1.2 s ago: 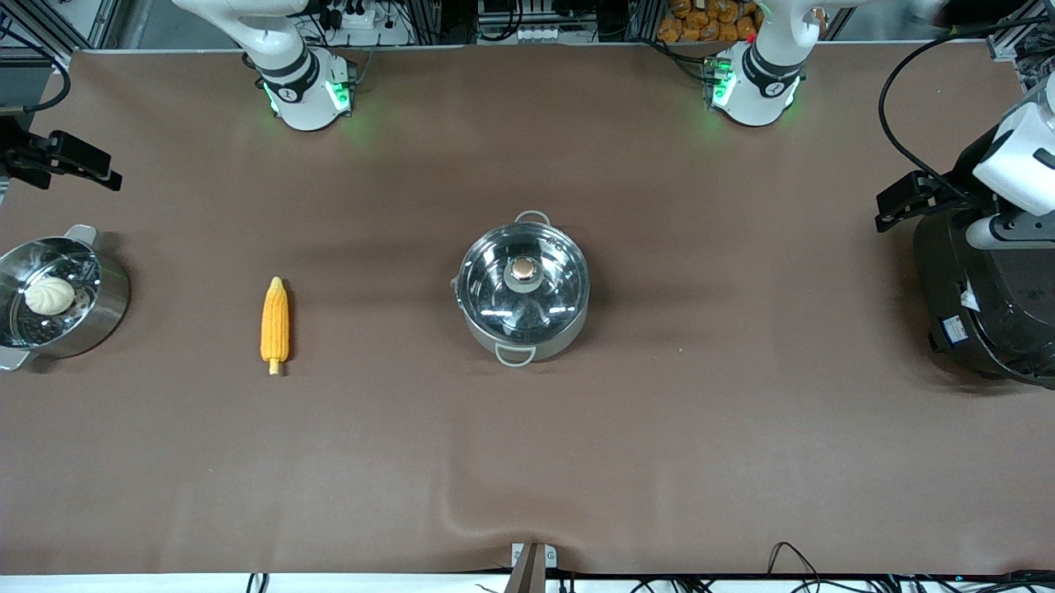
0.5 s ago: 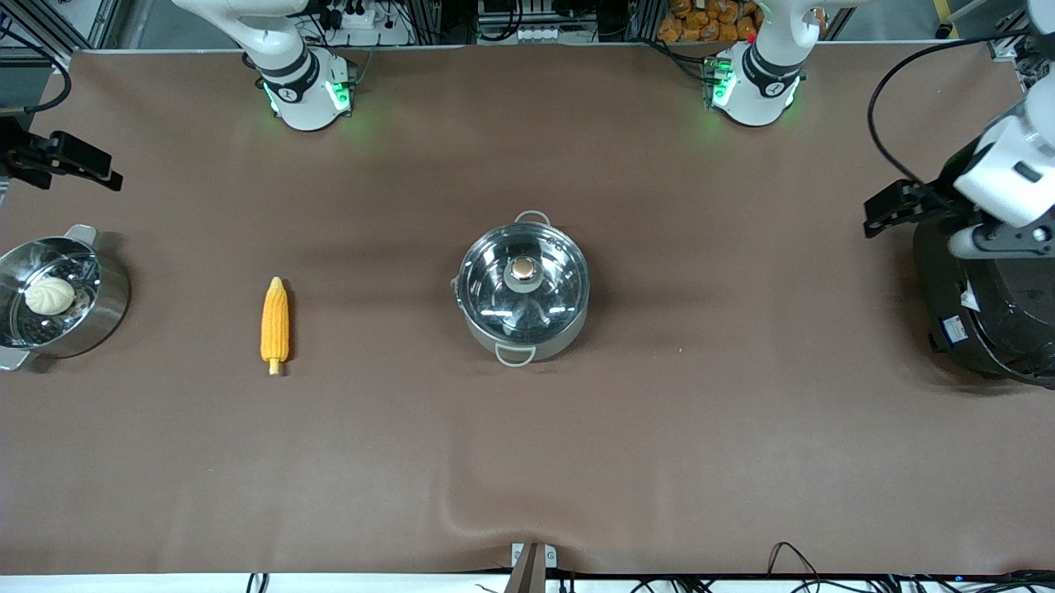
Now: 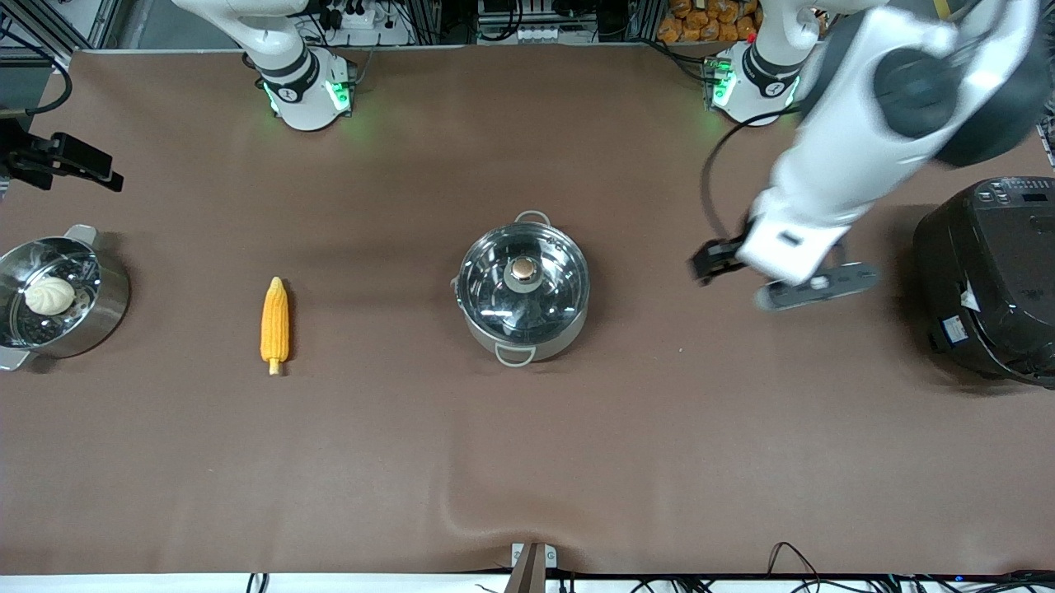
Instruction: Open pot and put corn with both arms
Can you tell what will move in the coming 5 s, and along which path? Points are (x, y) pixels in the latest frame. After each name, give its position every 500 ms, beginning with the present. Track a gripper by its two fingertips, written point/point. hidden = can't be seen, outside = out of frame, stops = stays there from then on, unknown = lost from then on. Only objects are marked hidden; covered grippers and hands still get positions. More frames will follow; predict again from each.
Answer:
yellow corn cob: (275, 324) (275, 324) (275, 324) (275, 324) (275, 324) (275, 324) (275, 324) (298, 315) (335, 300) (371, 284) (437, 282)
glass pot lid with knob: (523, 280) (523, 280) (523, 280) (523, 280) (523, 280) (523, 280) (523, 280) (559, 278) (615, 276) (672, 273) (746, 296)
robot's left gripper: (703, 282)/(762, 267) (588, 322)/(628, 287) (545, 314)/(577, 276) (519, 308)/(551, 273) (508, 304)/(540, 269) (501, 294)/(532, 262) (507, 295)/(537, 263) (510, 293)/(535, 266) (519, 287)/(535, 268) (615, 262)/(635, 239) (786, 310)/(810, 290)
robot's right gripper: (54, 184)/(119, 185) (110, 229)/(171, 227) (117, 257)/(175, 256) (162, 309)/(212, 308) (224, 327)/(269, 323) (241, 336)/(284, 331) (257, 337)/(290, 333) (259, 339)/(279, 334) (265, 325)/(282, 320) (328, 307)/(347, 304) (435, 284)/(454, 282)

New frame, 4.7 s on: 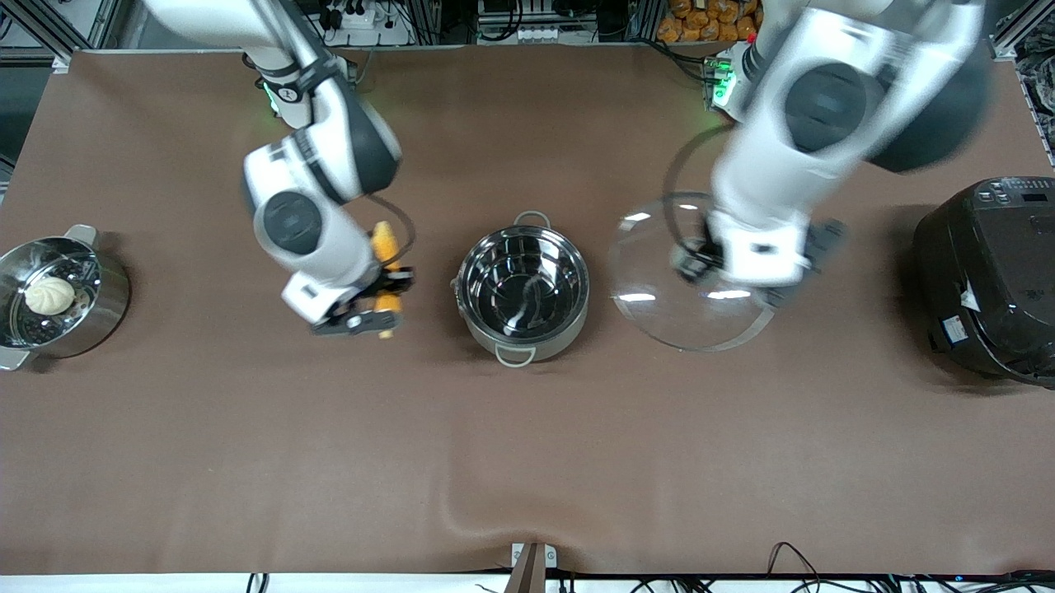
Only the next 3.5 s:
yellow corn cob: (386, 278) (470, 285) (506, 285) (516, 285) stops
glass pot lid with knob: (694, 272) (780, 311) (765, 317) (748, 317) stops
robot's left gripper: (690, 276)/(712, 253) (809, 326)/(831, 308) (762, 325)/(780, 310) (746, 321)/(764, 309) (749, 331)/(783, 306) (820, 289)/(867, 257) (856, 254)/(920, 231) (910, 237)/(984, 221)
robot's right gripper: (372, 294)/(392, 292) (462, 290)/(481, 288) (495, 292)/(513, 290) (498, 291)/(533, 291) (410, 299)/(462, 303) (276, 318)/(328, 316) (226, 302)/(275, 298) (133, 273)/(190, 265)

